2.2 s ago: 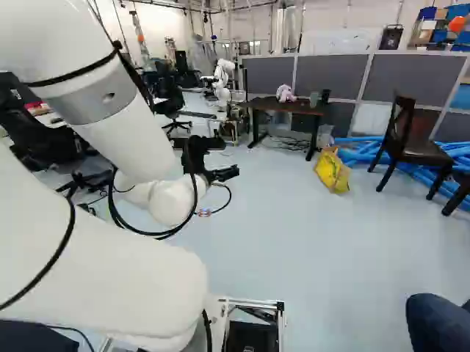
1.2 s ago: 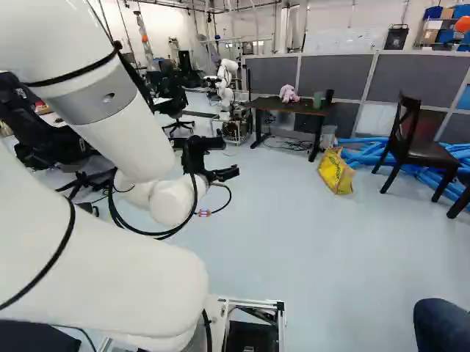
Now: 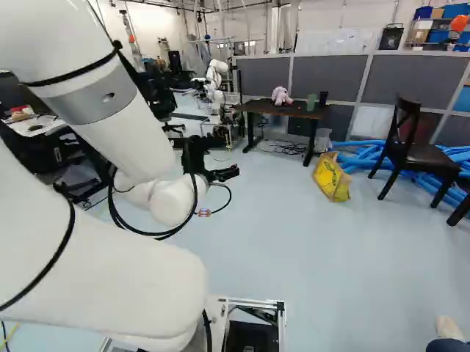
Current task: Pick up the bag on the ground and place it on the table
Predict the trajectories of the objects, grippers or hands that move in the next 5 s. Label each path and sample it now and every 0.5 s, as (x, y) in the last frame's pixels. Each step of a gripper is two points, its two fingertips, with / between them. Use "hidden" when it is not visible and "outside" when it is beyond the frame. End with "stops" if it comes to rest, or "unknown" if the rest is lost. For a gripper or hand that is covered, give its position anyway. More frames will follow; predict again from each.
yellow and tan tote bag: (332, 177) (315, 178) (297, 181) (278, 184) (273, 191) (268, 198) (267, 209) (263, 221) (257, 232) (256, 240) (256, 240)
black two-finger gripper: (225, 144)/(239, 170) (225, 144)/(239, 170) (225, 144)/(239, 170) (225, 144)/(239, 170) (225, 144)/(239, 170) (225, 144)/(239, 170) (225, 144)/(239, 170) (225, 144)/(239, 170) (225, 143)/(239, 169) (227, 140)/(240, 165) (234, 136)/(245, 161)

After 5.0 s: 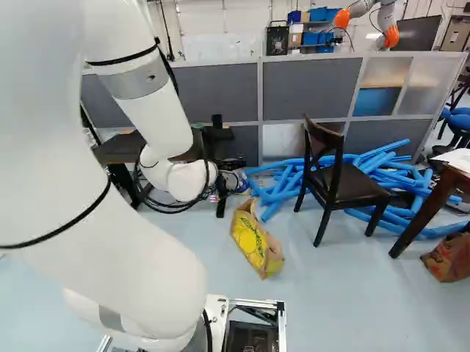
black two-finger gripper: (234, 136)/(245, 161) (242, 139)/(247, 164) (251, 141)/(252, 166) (257, 145)/(259, 168) (260, 150)/(262, 173) (258, 158)/(262, 180) (256, 166)/(262, 188) (250, 182)/(262, 197) (242, 199)/(262, 205) (238, 213)/(260, 214) (239, 219)/(259, 219)

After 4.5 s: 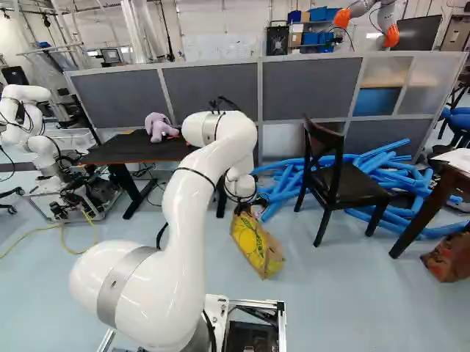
yellow and tan tote bag: (256, 240) (256, 240) (256, 240) (256, 240) (256, 240) (256, 241) (256, 242) (256, 242) (254, 242) (251, 244) (247, 244)
black two-finger gripper: (238, 213)/(260, 214) (239, 219)/(259, 219) (239, 224)/(258, 223) (240, 229)/(258, 228) (241, 234)/(259, 232) (246, 235)/(256, 234) (251, 235)/(254, 234) (252, 234)/(254, 233) (250, 232)/(252, 231) (247, 229)/(249, 229) (243, 229)/(245, 228)

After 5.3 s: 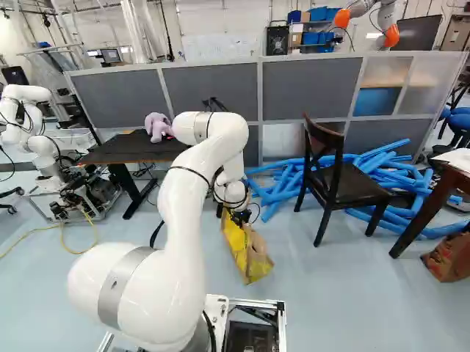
yellow and tan tote bag: (245, 245) (242, 247) (240, 247) (238, 248) (237, 246) (235, 245) (234, 243) (233, 241) (232, 237) (233, 232) (234, 225)
black two-finger gripper: (240, 229)/(243, 228) (237, 230)/(240, 230) (235, 230)/(237, 229) (232, 229)/(235, 228) (230, 226)/(233, 225) (227, 222)/(230, 222) (225, 220)/(228, 219) (224, 217)/(227, 216) (222, 214)/(225, 213) (222, 209)/(225, 208) (224, 202)/(227, 202)

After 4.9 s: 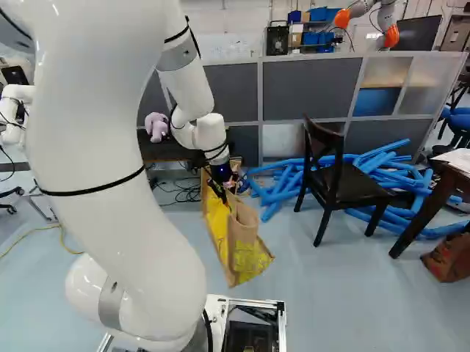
yellow and tan tote bag: (234, 227) (234, 219) (231, 210) (225, 204) (220, 197) (215, 190) (212, 184) (209, 177) (208, 172) stops
black two-finger gripper: (224, 204)/(227, 203) (223, 197)/(226, 196) (221, 188)/(224, 187) (215, 179)/(218, 178) (209, 169)/(213, 169) (204, 160)/(208, 159) (199, 149)/(203, 149) (195, 139)/(199, 139) (193, 134)/(198, 133) stops

